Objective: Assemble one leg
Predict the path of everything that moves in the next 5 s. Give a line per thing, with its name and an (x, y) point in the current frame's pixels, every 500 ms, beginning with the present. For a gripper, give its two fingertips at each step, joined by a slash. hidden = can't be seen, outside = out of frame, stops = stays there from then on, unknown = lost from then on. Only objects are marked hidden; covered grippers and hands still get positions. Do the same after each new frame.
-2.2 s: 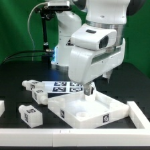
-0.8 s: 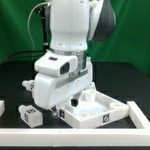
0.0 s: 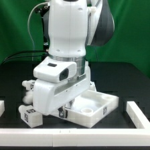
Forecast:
white square tabletop: (81, 107) (88, 110) (95, 112) (105, 117) stops
white table leg with tags: (34, 96) (31, 95) (29, 94) stops
gripper: (64, 117)/(65, 116) (63, 118)/(64, 117) (63, 119)/(65, 119) (70, 121)/(72, 120) (70, 120)/(72, 120) (64, 111)/(86, 112) (69, 96)/(94, 96) (83, 87)/(106, 87) (84, 83)/(105, 84) (84, 83)/(104, 84) (82, 87)/(102, 88)

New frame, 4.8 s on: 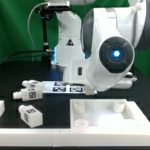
white table leg with tags: (89, 87) hidden hidden hidden (101, 83) (111, 75) (116, 77) (135, 82) (137, 89) (132, 101) (132, 103)
gripper: (83, 85)/(103, 86) (82, 87)/(100, 88) (85, 88)/(97, 89) (94, 79)/(103, 79) (96, 82)/(106, 82) (107, 68)/(119, 67) (111, 72)/(123, 71) (133, 75)/(146, 74) (131, 84)/(144, 82) (126, 94)/(139, 93) (126, 97)/(139, 96)

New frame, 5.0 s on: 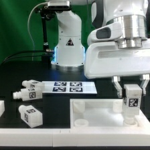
white table leg with tags: (132, 103) (132, 105) (133, 109) (133, 111) stops
gripper: (126, 97)/(139, 96) (126, 98)/(139, 97) (127, 104)/(139, 103) (127, 104)/(139, 104) (119, 101)/(148, 99) (120, 103)/(149, 101) (124, 102)/(142, 102) (127, 100)/(140, 103) (128, 100)/(134, 105) (124, 102)/(147, 109) (122, 105)/outside

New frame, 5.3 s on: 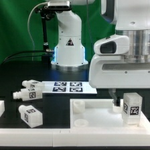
gripper: (121, 106)/outside (128, 105)/(142, 107) (132, 104)/(139, 109) (133, 105)/(138, 110) (124, 103)/(148, 109) (121, 107)/outside (126, 107)/(138, 110) (129, 107)/(133, 111) (127, 104)/(143, 110) (122, 104)/(149, 106) (119, 107)/(144, 107)

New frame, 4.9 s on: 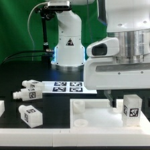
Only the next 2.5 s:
gripper: (117, 107)/(147, 106) (125, 107)/(138, 107) (128, 105)/(136, 109) (131, 105)/(132, 110) (132, 105)/(131, 110) (133, 91)/(133, 99)

